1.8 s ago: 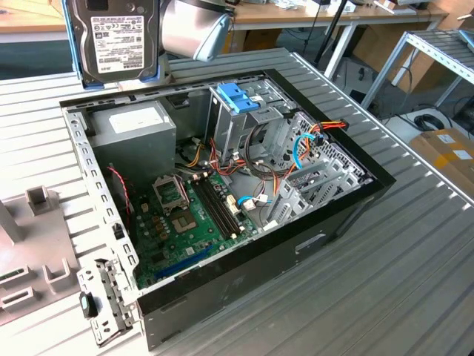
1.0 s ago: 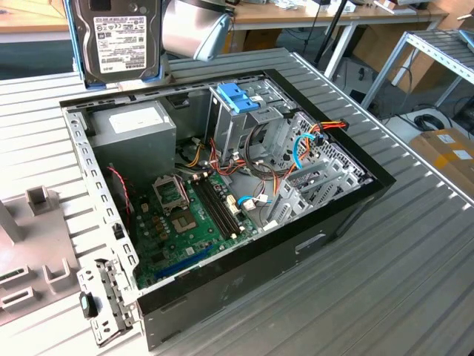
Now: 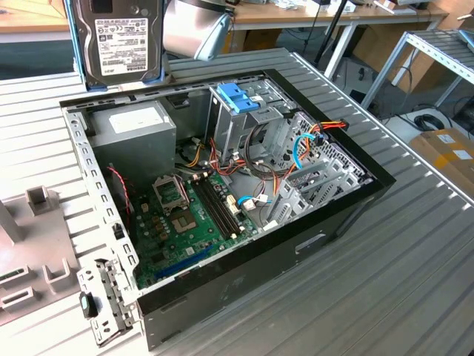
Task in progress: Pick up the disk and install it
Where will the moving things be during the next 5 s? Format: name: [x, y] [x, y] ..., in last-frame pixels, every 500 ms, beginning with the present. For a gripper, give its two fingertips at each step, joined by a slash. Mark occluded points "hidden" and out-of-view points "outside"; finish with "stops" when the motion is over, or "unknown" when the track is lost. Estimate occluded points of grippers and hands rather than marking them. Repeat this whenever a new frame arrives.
hard disk in blue caddy: [118, 27] [118, 28] [119, 29] [119, 30] [120, 31] [121, 33] [122, 34] [123, 36] [124, 38] stops
gripper: [95, 3]/[102, 15] [96, 3]/[103, 16] [96, 4]/[103, 17] [97, 6]/[104, 18] [98, 7]/[105, 19] [99, 8]/[106, 21] [100, 10]/[107, 23] [101, 12]/[109, 25] [102, 14]/[110, 26] [103, 15]/[111, 28] [104, 17]/[112, 30]

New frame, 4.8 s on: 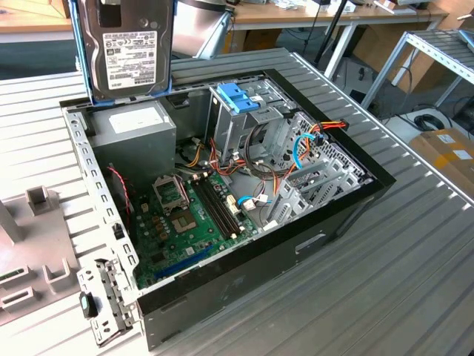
hard disk in blue caddy: [126, 40] [127, 42] [129, 43] [133, 49] [139, 58] [142, 63] [143, 66] [145, 68] [148, 72] [150, 75] [152, 77]
gripper: [104, 16]/[111, 29] [105, 17]/[112, 31] [106, 20]/[114, 33] [107, 21]/[115, 35] [119, 38]/[127, 53] [120, 40]/[129, 55] [121, 42]/[130, 57] [123, 45]/[133, 61] [125, 48]/[134, 63] [127, 51]/[137, 67] [130, 54]/[139, 71]

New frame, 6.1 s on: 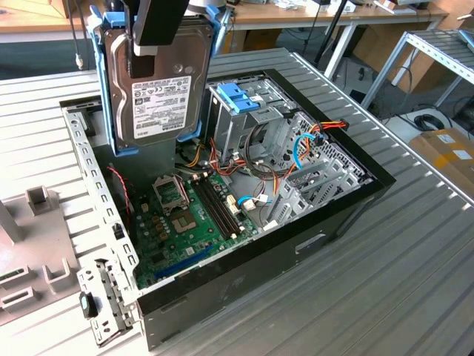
hard disk in blue caddy: [156, 84] [159, 88] [161, 90] [163, 93] [166, 95] [169, 95] [173, 95] [176, 94] [179, 95] stops
gripper: [134, 61]/[144, 78] [137, 66]/[147, 83] [139, 69]/[149, 86] [141, 72]/[152, 89] [144, 73]/[154, 91] [147, 74]/[158, 92] [152, 74]/[163, 91] [156, 73]/[167, 91] [158, 73]/[169, 91] [160, 74]/[171, 91] [162, 74]/[173, 92]

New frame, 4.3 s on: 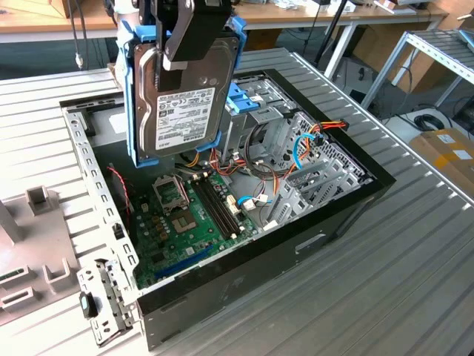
hard disk in blue caddy: [181, 95] [182, 95] [183, 96] [185, 96] [185, 97] [186, 97] [187, 97] [189, 97] stops
gripper: [160, 74]/[171, 91] [161, 74]/[173, 92] [163, 75]/[174, 92] [164, 75]/[175, 93] [164, 75]/[176, 93] [166, 75]/[177, 93] [167, 75]/[178, 93] [168, 75]/[180, 93] stops

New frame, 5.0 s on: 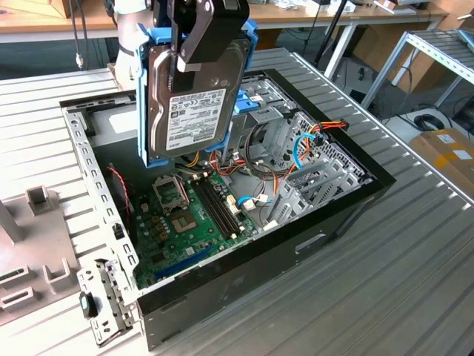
hard disk in blue caddy: [193, 96] [193, 96] [195, 96] [196, 96] [197, 97] [199, 98] [200, 99] [202, 100] [204, 103] [207, 106] [209, 109]
gripper: [172, 75]/[183, 92] [173, 75]/[184, 92] [174, 75]/[186, 92] [175, 74]/[187, 92] [177, 74]/[189, 92] [179, 74]/[191, 92] [181, 76]/[192, 94] [182, 78]/[194, 96] [184, 80]/[196, 98] [186, 83]/[198, 101] [189, 86]/[201, 105]

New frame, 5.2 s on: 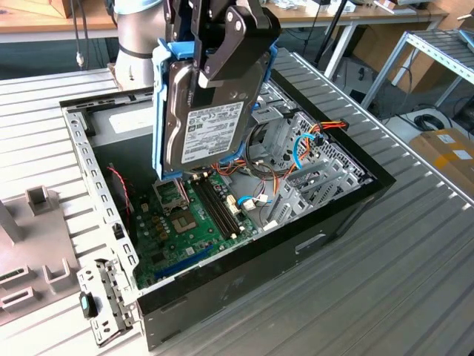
hard disk in blue caddy: [210, 111] [213, 113] [219, 113] [225, 113] [229, 114] [233, 115] [237, 116] [241, 116] [245, 118] [249, 119] [253, 121]
gripper: [190, 87]/[202, 106] [193, 91]/[205, 109] [199, 91]/[212, 110] [205, 90]/[218, 109] [210, 91]/[224, 109] [215, 91]/[228, 110] [219, 92]/[232, 110] [223, 93]/[237, 112] [227, 95]/[241, 113] [230, 96]/[245, 114] [234, 98]/[248, 116]

